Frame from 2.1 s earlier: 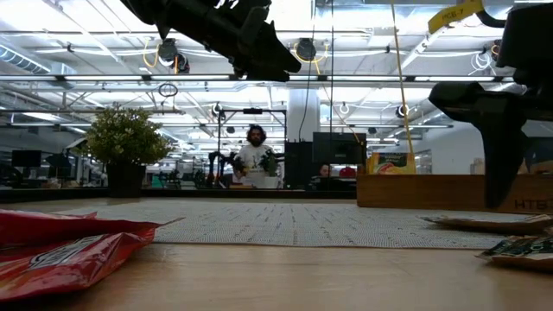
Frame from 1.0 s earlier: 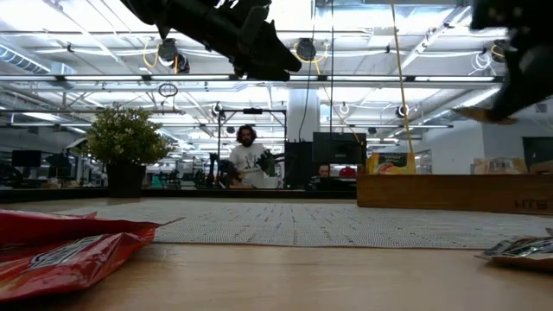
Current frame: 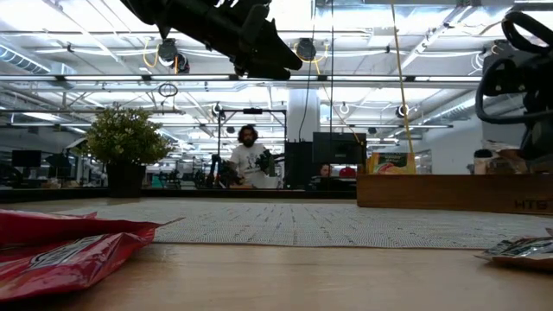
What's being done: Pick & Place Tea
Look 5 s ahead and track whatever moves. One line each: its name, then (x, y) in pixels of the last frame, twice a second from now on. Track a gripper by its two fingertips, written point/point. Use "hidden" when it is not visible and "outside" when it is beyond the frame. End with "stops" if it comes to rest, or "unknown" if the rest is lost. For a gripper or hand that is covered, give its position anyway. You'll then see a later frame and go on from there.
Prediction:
tan and dark green tea packet: (513, 157) (506, 166) (499, 175) (502, 176) (507, 180) (511, 180) stops
robot's right gripper: (526, 151)/(526, 148) (514, 151)/(515, 139) (488, 107)/(488, 107) (506, 162)/(506, 162) (524, 195)/(524, 195) (496, 169)/(496, 169) (455, 131)/(455, 131) (434, 61)/(434, 61) outside outside outside

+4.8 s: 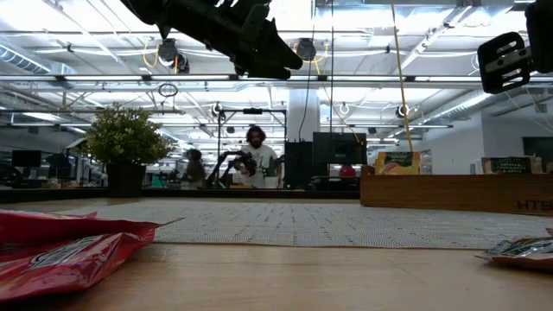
tan and dark green tea packet: hidden hidden hidden hidden hidden hidden hidden (523, 132) (523, 149) (517, 165) (515, 170)
robot's right gripper: outside (534, 71)/(534, 71) outside outside outside outside outside (528, 136)/(528, 135) (526, 152)/(526, 151) (518, 160)/(517, 156) (521, 162)/(520, 146)

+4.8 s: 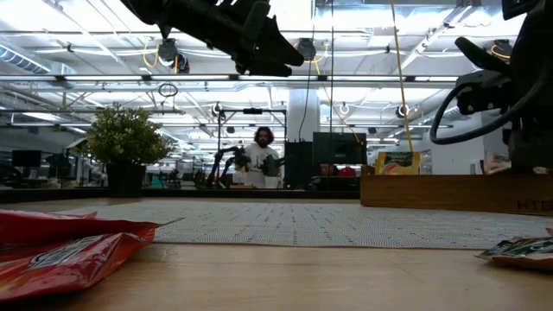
robot's right gripper: (518, 164)/(517, 152) (535, 156)/(533, 138) (528, 139)/(524, 127) (524, 153)/(524, 153) (526, 184)/(526, 184) (528, 193)/(528, 193) (516, 178)/(516, 178) (521, 161)/(521, 161) (470, 127)/(470, 127) outside outside

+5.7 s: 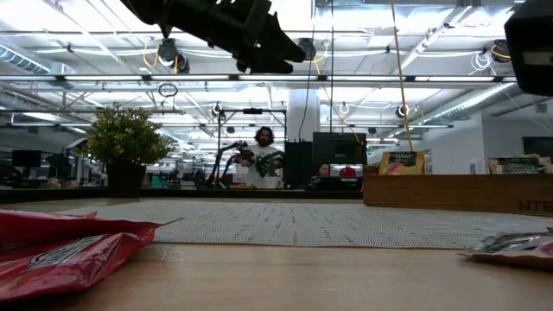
tan and dark green tea packet: (520, 251) (479, 144) (453, 62) (490, 76) (526, 90) (528, 156) (525, 170) (521, 172) stops
robot's right gripper: outside outside (440, 34)/(440, 34) (468, 72)/(468, 72) (502, 68)/(502, 68) (515, 150)/(515, 150) (503, 150)/(506, 151) (472, 136)/(475, 140) (454, 110)/(454, 110) (515, 150)/(515, 150) (527, 172)/(527, 172)

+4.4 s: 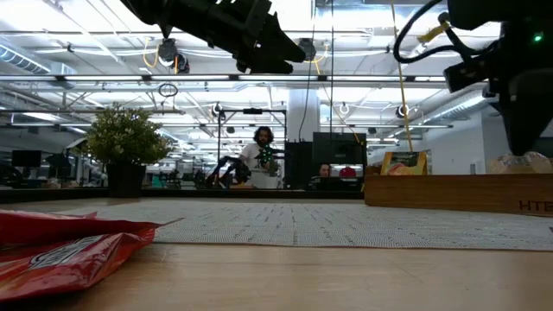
robot's right gripper: (520, 149)/(520, 149) (522, 163)/(522, 163) (538, 188)/(538, 188) (540, 189)/(540, 189) (541, 191)/(541, 191) outside (510, 160)/(510, 160) (473, 91)/(473, 91) outside outside outside

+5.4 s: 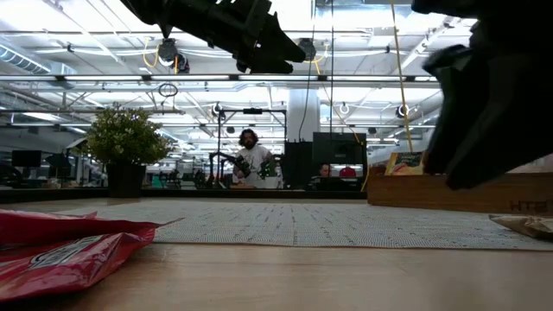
tan and dark green tea packet: (534, 227) (531, 227) (528, 226) (526, 226) (522, 200) (518, 168) (518, 147) (522, 163) (520, 173) (521, 180) (521, 180)
robot's right gripper: (444, 173)/(430, 165) outside outside/(531, 193) outside/(527, 225) outside/(551, 235) (504, 113)/(503, 112) (520, 143)/(519, 142) (522, 154)/(518, 143) (503, 155)/(498, 138) (516, 173)/(510, 156) (520, 157)/(514, 142)

